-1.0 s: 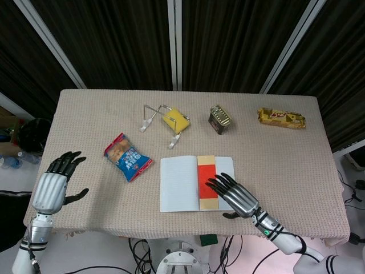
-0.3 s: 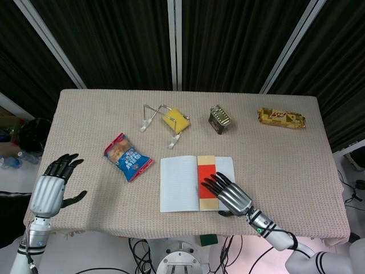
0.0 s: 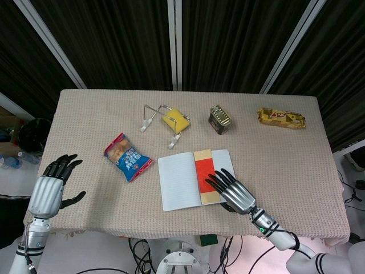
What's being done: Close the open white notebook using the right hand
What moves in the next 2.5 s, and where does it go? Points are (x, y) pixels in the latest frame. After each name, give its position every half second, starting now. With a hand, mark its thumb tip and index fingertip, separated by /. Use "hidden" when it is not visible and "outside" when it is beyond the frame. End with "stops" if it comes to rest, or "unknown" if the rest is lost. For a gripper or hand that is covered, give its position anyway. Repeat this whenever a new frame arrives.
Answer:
white notebook: (197, 180) (196, 176) (188, 172) (179, 178) stops
red and tan bookmark: (206, 176) (205, 170) (197, 168) hidden hidden hidden
left hand: (85, 192)/(82, 161) (85, 192)/(82, 161) (84, 193)/(81, 162) (82, 195)/(78, 163) (78, 196)/(73, 164) (70, 193)/(65, 163)
right hand: (220, 203)/(205, 180) (221, 194)/(206, 173) (208, 187)/(186, 175) (182, 196)/(161, 189) (182, 192)/(163, 178) (262, 181)/(256, 151)

